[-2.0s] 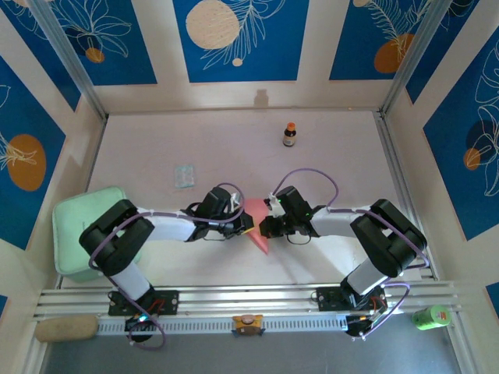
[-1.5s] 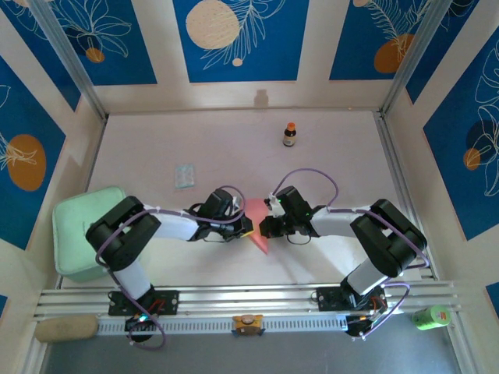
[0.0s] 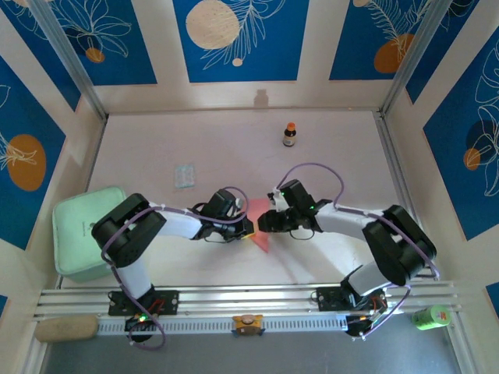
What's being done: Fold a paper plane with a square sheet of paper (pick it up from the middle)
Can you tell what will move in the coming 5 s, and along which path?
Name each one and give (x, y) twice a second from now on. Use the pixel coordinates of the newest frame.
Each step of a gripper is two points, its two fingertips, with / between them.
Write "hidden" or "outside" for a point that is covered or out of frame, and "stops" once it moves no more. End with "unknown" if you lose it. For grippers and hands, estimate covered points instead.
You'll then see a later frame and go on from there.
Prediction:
robot's left gripper: (254, 233)/(254, 232) (254, 233)/(254, 232) (254, 232)/(255, 232) (254, 232)/(255, 232) (254, 232)/(255, 232) (254, 232)/(255, 232) (254, 232)/(255, 232) (256, 229)/(256, 229) (257, 235)/(257, 235) (252, 231)/(252, 231) (241, 227)/(242, 227)
robot's right gripper: (260, 226)/(268, 225) (258, 235)/(258, 235) (255, 243)/(255, 243) (261, 249)/(261, 249) (265, 253)/(265, 253) (265, 247)/(265, 247) stops

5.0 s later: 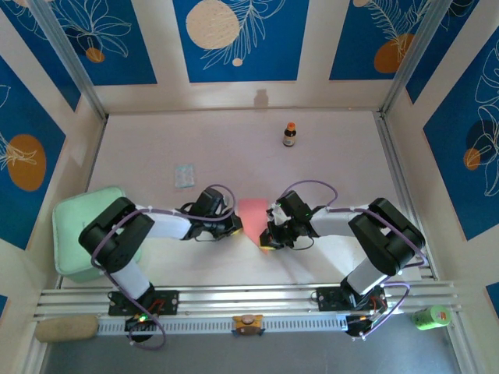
robot's left gripper: (241, 227)/(241, 227) (236, 222)/(236, 221) (246, 224)/(246, 224) (239, 220)/(240, 220) (252, 222)/(252, 221) (252, 228)/(252, 228) stops
robot's right gripper: (261, 246)/(261, 246) (261, 246)/(261, 246) (261, 246)/(261, 246) (261, 246)/(261, 246) (261, 246)/(261, 246) (262, 243)/(262, 243) (258, 245)/(258, 245) (271, 254)/(271, 254) (257, 239)/(257, 239) (260, 239)/(260, 239) (274, 228)/(279, 229)

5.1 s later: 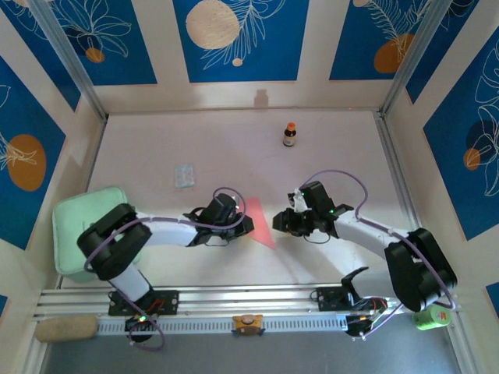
robot's left gripper: (248, 228)/(252, 226) (231, 221)/(240, 216) (237, 225)/(244, 220) (240, 223)/(245, 219) (244, 218)/(246, 216) (250, 216)/(251, 215) (252, 214)/(255, 212) stops
robot's right gripper: (273, 226)/(279, 228) (265, 223)/(271, 225) (265, 225)/(270, 226) (266, 224)/(271, 225) (271, 214)/(279, 214) (284, 202)/(295, 203) (281, 219)/(291, 219) (271, 239)/(280, 231) (265, 241)/(272, 232) (264, 237)/(272, 229) (265, 234)/(270, 229)

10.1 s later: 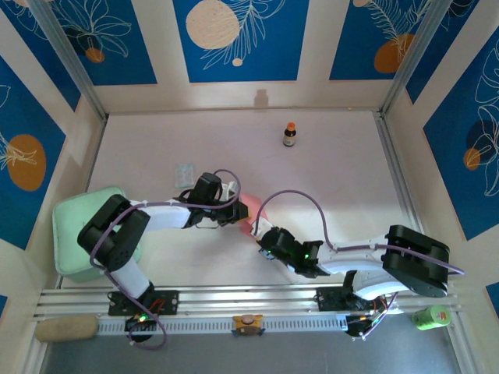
pink folded paper: (253, 217) (252, 218) (251, 220) (250, 221) (250, 221) (250, 221) (249, 221) (248, 221) (248, 221) (246, 221) (241, 223)
robot's left gripper: (250, 215)/(250, 215) (249, 216)/(250, 216) (242, 217)/(251, 213) (234, 215)/(246, 211) (238, 216)/(251, 211) (242, 215)/(250, 212) (244, 215)/(244, 215) (244, 215)/(244, 215) (244, 215)/(244, 215) (243, 215)/(245, 214) (230, 208)/(244, 202)
robot's right gripper: (263, 234)/(267, 229) (264, 232)/(265, 231) (264, 235)/(264, 234) (261, 236)/(262, 235) (262, 235)/(262, 235) (259, 237)/(260, 236) (258, 239)/(262, 234) (261, 238)/(264, 235) (259, 239)/(263, 235) (261, 237)/(262, 236) (256, 238)/(257, 237)

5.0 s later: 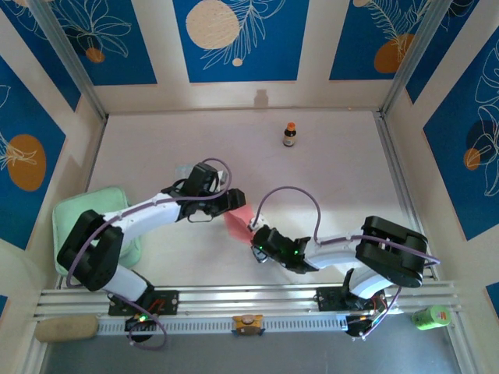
robot's left gripper: (230, 208)/(244, 202) (228, 212)/(239, 208) (239, 212)/(240, 211) (248, 216)/(249, 216) (249, 219)/(249, 219) stops
robot's right gripper: (256, 238)/(257, 237) (256, 235)/(256, 235) (256, 235)/(256, 235) (256, 234)/(257, 235) (256, 234)/(257, 235) (257, 235)/(257, 235) (257, 234)/(257, 235) (258, 238)/(260, 239) (262, 244)/(263, 244) (264, 248)/(265, 248) (266, 252)/(268, 252)

